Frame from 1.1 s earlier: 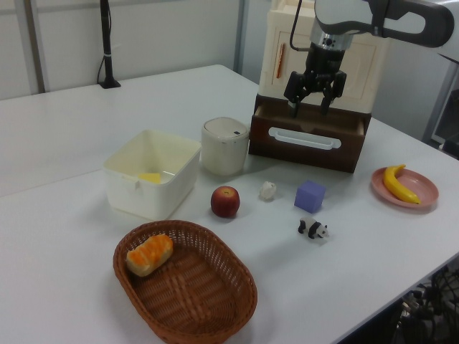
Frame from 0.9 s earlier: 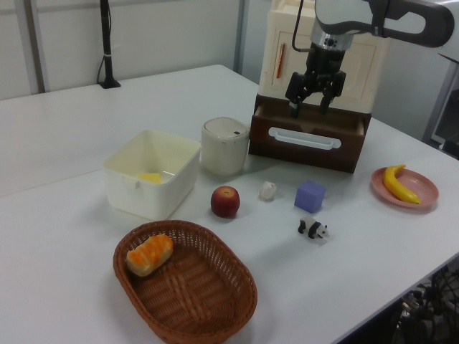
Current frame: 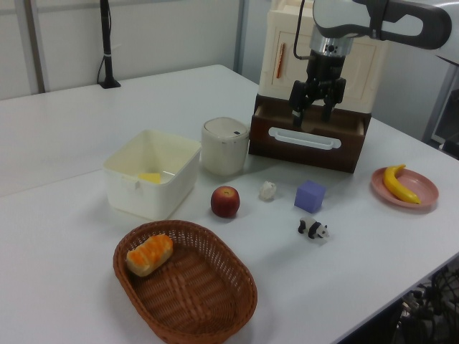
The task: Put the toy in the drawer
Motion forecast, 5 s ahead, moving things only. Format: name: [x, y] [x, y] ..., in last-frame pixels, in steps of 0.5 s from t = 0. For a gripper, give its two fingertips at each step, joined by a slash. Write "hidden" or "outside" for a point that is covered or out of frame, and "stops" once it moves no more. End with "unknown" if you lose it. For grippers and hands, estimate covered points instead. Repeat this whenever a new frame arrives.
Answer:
panda toy: [313, 229] [313, 229] [313, 229] [313, 229] [313, 229] [313, 229] [313, 229] [313, 229] [313, 229] [313, 228] [299, 199]
gripper: [323, 120]/[298, 125] [314, 127]/[288, 132] [319, 149]/[293, 157] [338, 167]/[312, 176] [336, 185]/[311, 195] [333, 201]/[309, 212] [319, 212]/[296, 223] [320, 215]/[297, 228] [319, 219]/[300, 231] [314, 223]/[305, 229] [302, 197]/[293, 202]

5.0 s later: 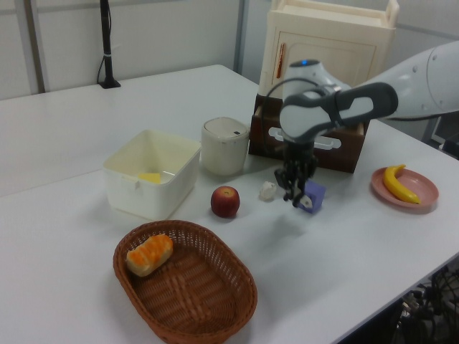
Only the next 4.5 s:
panda toy: [298, 197] [278, 141] [289, 112] [320, 105] [329, 113] [324, 120] [318, 128] stops
gripper: [301, 194]/[291, 199] [279, 136]/[268, 139] [289, 106]/[278, 107] [328, 100]/[317, 101] [331, 112]/[321, 112] [331, 113]/[319, 114] [333, 113]/[311, 115] [310, 94]/[283, 93] [283, 98]/[254, 100] [312, 104]/[282, 107]

